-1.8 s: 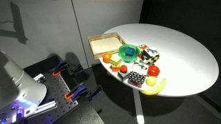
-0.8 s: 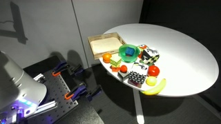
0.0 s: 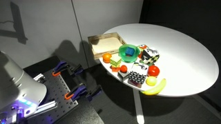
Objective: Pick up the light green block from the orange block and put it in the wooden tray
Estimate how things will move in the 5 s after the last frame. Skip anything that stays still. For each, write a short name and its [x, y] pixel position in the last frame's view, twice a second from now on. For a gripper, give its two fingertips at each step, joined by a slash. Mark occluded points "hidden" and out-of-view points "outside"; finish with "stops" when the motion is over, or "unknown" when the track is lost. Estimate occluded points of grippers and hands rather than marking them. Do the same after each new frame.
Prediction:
gripper: outside outside outside [118, 4]/[105, 1] [118, 5]/[105, 1] [122, 18]/[109, 13] [128, 31]/[115, 26] [130, 45]/[118, 40] [128, 54]/[116, 49] [122, 56]/[111, 51] [121, 58]/[110, 52]

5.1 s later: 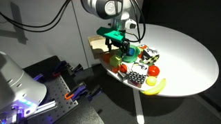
light green block: [116, 61] [116, 61] [115, 61] [115, 60] [115, 60] [114, 58] [112, 51] [109, 44] [106, 38] [107, 34] [110, 33]
gripper: [121, 58]/[110, 52] [121, 58]/[110, 53] [121, 59]/[110, 53] [121, 60]/[110, 54] [119, 61]/[112, 58] [119, 60]/[113, 56] [115, 52]/[109, 49] [111, 44]/[105, 42] [109, 38]/[104, 36] [109, 34]/[104, 32] [114, 32]/[109, 30]

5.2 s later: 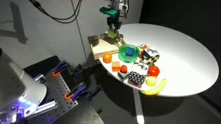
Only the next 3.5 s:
light green block: [112, 33] [111, 35] [109, 38] stops
gripper: [115, 33]/[111, 31] [118, 36]/[111, 32] [122, 37]/[114, 33] [123, 34]/[115, 29] [121, 35]/[112, 29] [120, 36]/[111, 30] [121, 35]/[112, 29] [122, 31]/[111, 27]

